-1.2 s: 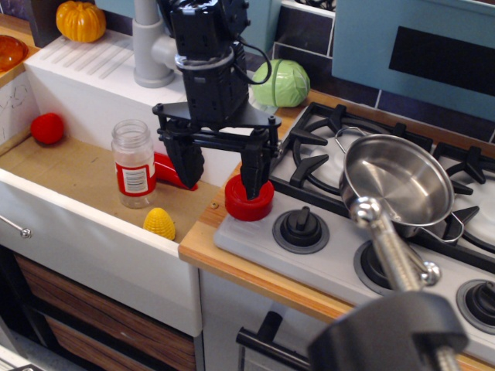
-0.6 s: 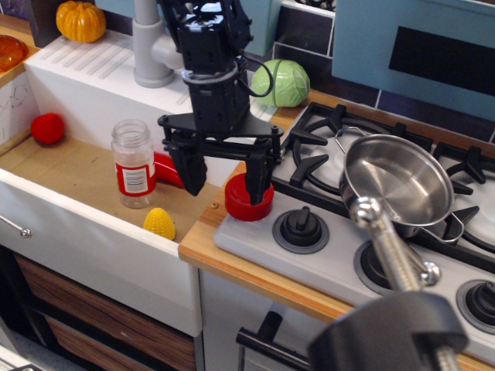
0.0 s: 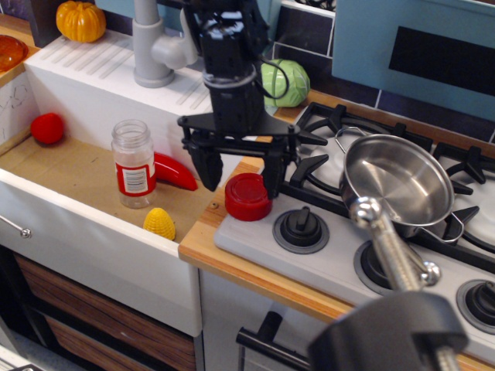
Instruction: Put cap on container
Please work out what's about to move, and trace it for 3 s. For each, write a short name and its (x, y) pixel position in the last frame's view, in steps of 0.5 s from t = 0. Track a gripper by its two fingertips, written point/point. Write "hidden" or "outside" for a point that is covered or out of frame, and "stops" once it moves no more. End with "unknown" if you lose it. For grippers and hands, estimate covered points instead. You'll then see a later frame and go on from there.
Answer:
red cap: (249, 197) (254, 197) (228, 160) (158, 106) (126, 108) (125, 117) (134, 122)
black gripper: (212, 191)/(271, 199) (225, 200)/(281, 209) (201, 167)/(253, 172) (132, 114)/(182, 115) (101, 115)/(149, 118) (101, 124)/(147, 129) (110, 129)/(157, 134)

